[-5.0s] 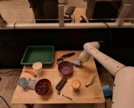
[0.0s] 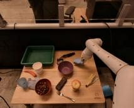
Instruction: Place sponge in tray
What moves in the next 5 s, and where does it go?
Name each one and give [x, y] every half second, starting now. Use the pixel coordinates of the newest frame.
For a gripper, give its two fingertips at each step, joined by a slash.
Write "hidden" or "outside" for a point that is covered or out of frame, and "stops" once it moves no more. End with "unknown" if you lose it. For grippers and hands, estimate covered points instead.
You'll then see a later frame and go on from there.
blue sponge: [79, 62] [79, 63] [78, 61] [77, 58] [76, 57] [75, 56] [73, 56] [72, 55] [71, 54] [73, 55] [76, 56]
robot's right gripper: [82, 61]/[81, 60] [83, 62]/[81, 61] [82, 60]/[81, 60] [80, 57]/[79, 56] [78, 54]/[76, 53] [75, 52]/[73, 51] [72, 51]/[70, 51] [72, 52]/[70, 51] [74, 52]/[73, 52] [77, 54]/[75, 53] [80, 55]/[78, 55]

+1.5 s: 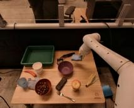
blue sponge: [77, 58] [76, 57] [75, 56] [73, 56] [72, 55] [71, 54] [73, 55] [76, 56] [75, 56] [71, 54] [68, 53]
robot's right gripper: [80, 57]/[79, 56] [78, 54]/[76, 53] [75, 52]/[73, 51] [72, 51]/[70, 51] [72, 52]/[70, 51] [74, 52]/[73, 52] [77, 54]/[75, 53] [80, 55]/[78, 55] [80, 56]/[79, 56] [75, 53]/[74, 52] [71, 51]/[70, 50]

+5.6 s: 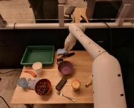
blue sponge: [62, 52] [58, 53] [55, 53] [51, 54] [50, 54] [47, 54] [45, 55] [45, 56] [45, 55] stops
robot's right gripper: [66, 50]/[65, 50] [62, 51]/[60, 50] [58, 51]/[57, 51] [54, 52]/[53, 52] [52, 52]/[51, 52] [50, 51]/[49, 51] [49, 52]/[47, 52] [48, 53]/[46, 53] [48, 52]/[47, 52] stops

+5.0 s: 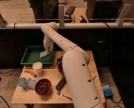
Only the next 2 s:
blue sponge: [45, 54] [45, 54] [45, 55] [47, 58] [47, 58]
robot's right gripper: [48, 51]/[47, 51] [50, 51]/[44, 51] [53, 51]/[41, 50] stops

